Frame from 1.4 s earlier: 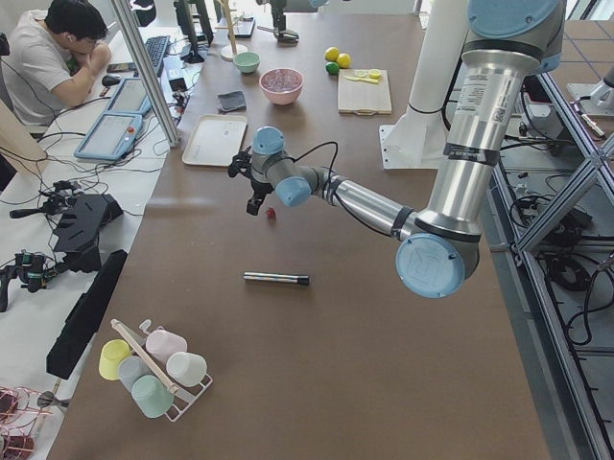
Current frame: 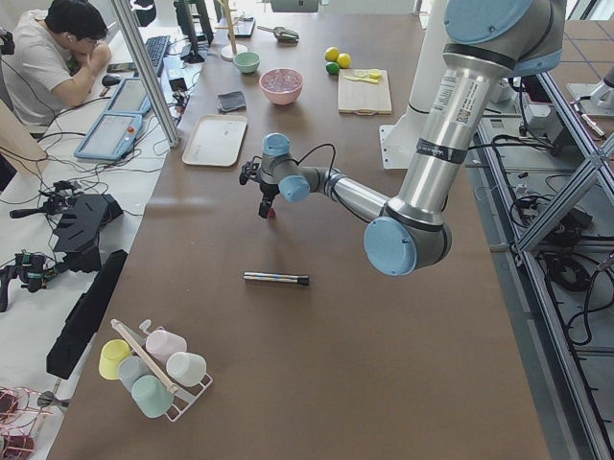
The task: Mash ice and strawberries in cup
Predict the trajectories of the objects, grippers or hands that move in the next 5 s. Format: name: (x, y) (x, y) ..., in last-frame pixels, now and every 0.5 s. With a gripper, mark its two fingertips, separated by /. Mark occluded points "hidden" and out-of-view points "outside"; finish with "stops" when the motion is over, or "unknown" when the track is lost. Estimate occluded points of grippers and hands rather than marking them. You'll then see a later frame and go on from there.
red strawberry: (271, 213) (271, 213) (271, 212) (270, 204) (267, 173) (270, 145) (274, 133) hidden hidden hidden hidden
robot's left gripper: (264, 218)/(272, 200) (267, 220)/(274, 204) (269, 218)/(273, 208) (268, 210)/(271, 204) (264, 173)/(266, 166) (271, 140)/(273, 133) (272, 137)/(273, 130) (269, 139)/(271, 132) (270, 138)/(272, 131) (261, 148)/(264, 129) (239, 200)/(242, 178)
robot's right gripper: (302, 9)/(293, 1) (303, 9)/(294, 1) (304, 10)/(294, 2) (304, 11)/(296, 3) (305, 12)/(296, 4) (307, 13)/(299, 6) (310, 15)/(301, 8) stops

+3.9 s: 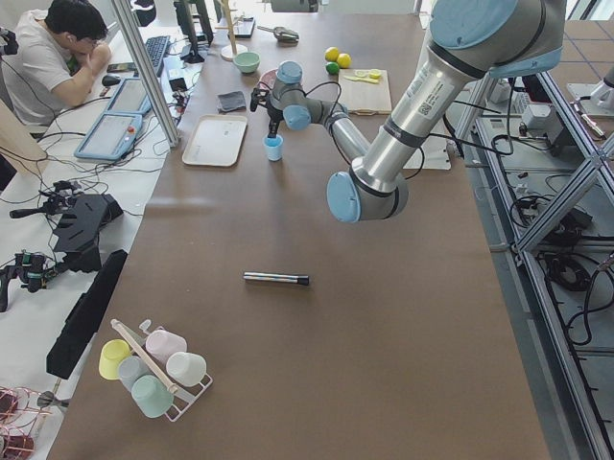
steel muddler with black tip: (276, 278) (276, 278) (276, 278) (276, 278) (276, 278) (276, 278) (276, 278) (276, 278) (276, 278) (273, 272) (269, 265)
robot's left gripper: (270, 138)/(272, 131) (265, 143)/(269, 126) (241, 188)/(244, 167) (247, 249)/(252, 226) (255, 292)/(260, 267) (254, 296)/(258, 271) (254, 293)/(259, 269) (257, 292)/(262, 268) (261, 291)/(265, 270) (262, 286)/(264, 274) (259, 275)/(261, 267)

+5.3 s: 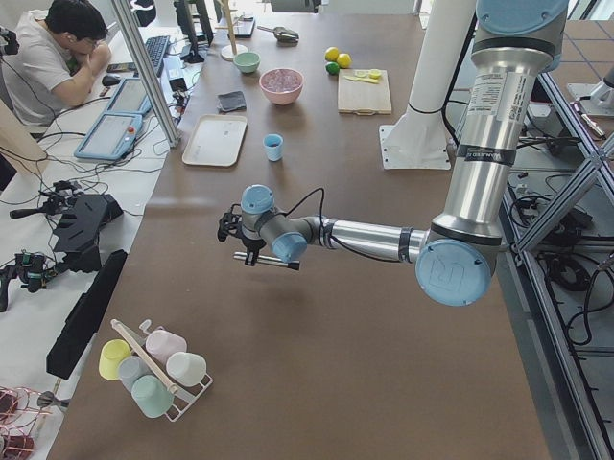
steel muddler with black tip: (267, 261) (255, 203) (247, 157) (250, 137) (253, 117) (254, 120) (255, 126) (250, 120) (246, 113) (251, 118) (256, 125)
robot's left gripper: (249, 253)/(251, 246) (232, 191)/(234, 184) (239, 142)/(241, 136) (241, 116)/(243, 109) (241, 113)/(243, 106) (244, 118)/(246, 112) (246, 127)/(248, 121) (248, 125)/(249, 119) (238, 106)/(239, 101) (241, 118)/(242, 113) (247, 125)/(248, 119)

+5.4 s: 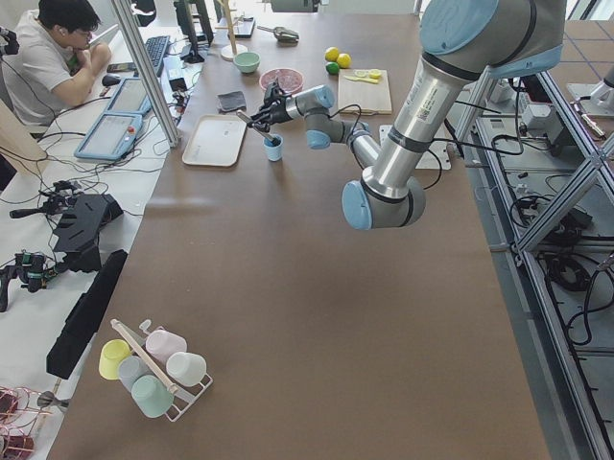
steel muddler with black tip: (257, 128) (241, 123) (234, 143) (244, 214) (254, 279) (264, 288) (270, 293) stops
robot's left gripper: (249, 127)/(250, 122) (236, 111)/(238, 105) (215, 136)/(217, 130) (223, 220)/(224, 213) (240, 285)/(242, 277) (253, 294)/(256, 286) (243, 295)/(251, 270) (226, 299)/(231, 267) (223, 342)/(229, 303) (227, 316)/(235, 278) (226, 287)/(238, 254)
robot's right gripper: (315, 16)/(307, 10) (316, 16)/(307, 10) (316, 16)/(307, 10) (315, 15)/(306, 10) (315, 15)/(306, 9) (315, 13)/(307, 8) (315, 13)/(306, 7) (315, 13)/(307, 7) (308, 13)/(301, 6) (305, 12)/(299, 5) (304, 5)/outside

